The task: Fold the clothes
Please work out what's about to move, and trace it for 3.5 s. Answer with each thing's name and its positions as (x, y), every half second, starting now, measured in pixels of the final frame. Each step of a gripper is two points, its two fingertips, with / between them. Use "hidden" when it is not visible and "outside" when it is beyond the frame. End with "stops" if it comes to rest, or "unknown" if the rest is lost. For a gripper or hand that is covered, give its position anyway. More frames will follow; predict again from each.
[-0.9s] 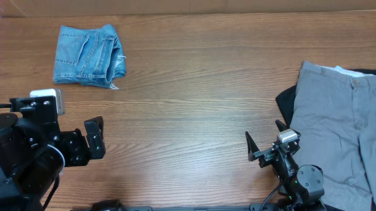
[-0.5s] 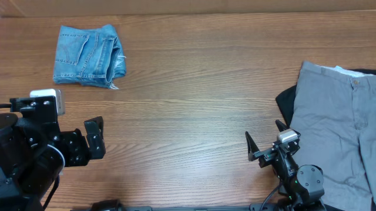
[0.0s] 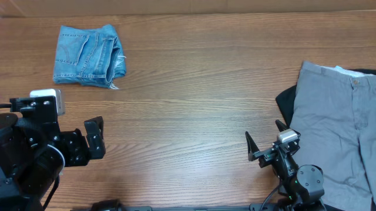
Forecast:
robot's left gripper: (57, 123)/(102, 119) (57, 123)/(102, 119) (47, 103)/(94, 100) (84, 100)/(124, 106) (102, 123)/(136, 129) (108, 121)/(140, 127) stops

